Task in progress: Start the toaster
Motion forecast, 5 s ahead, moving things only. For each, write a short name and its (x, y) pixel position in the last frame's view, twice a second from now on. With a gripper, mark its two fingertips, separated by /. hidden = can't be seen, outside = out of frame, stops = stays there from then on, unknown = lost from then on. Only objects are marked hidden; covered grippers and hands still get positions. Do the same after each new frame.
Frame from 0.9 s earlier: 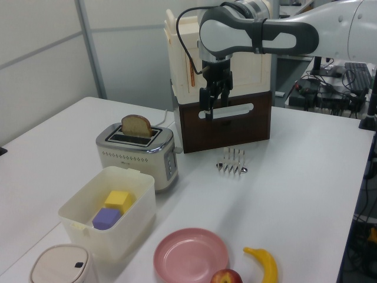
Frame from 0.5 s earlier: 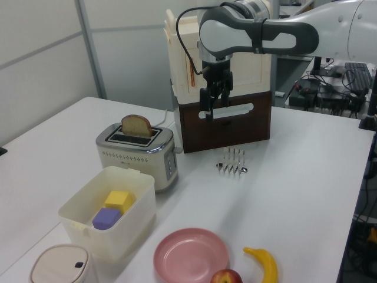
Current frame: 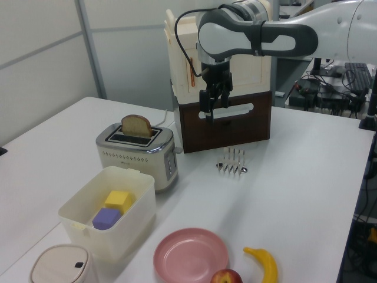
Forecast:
slice of bread: (137, 128) (137, 128) (137, 128) (137, 128) (137, 128) (137, 128) (137, 133) (138, 138) (138, 138) (137, 132) (137, 127)
toaster lever: (178, 150) (178, 150) (178, 150) (178, 150) (178, 150) (178, 150) (179, 156) (179, 162) (179, 162) (179, 154) (178, 150)
gripper: (224, 108)/(210, 121) (221, 119)/(213, 127) (209, 125)/(209, 126) (194, 128)/(194, 128) (187, 138)/(186, 138) (184, 147)/(184, 147) (180, 151)/(179, 151) (180, 161)/(180, 161) (180, 163)/(180, 163) (178, 145)/(178, 145) (184, 128)/(183, 129)

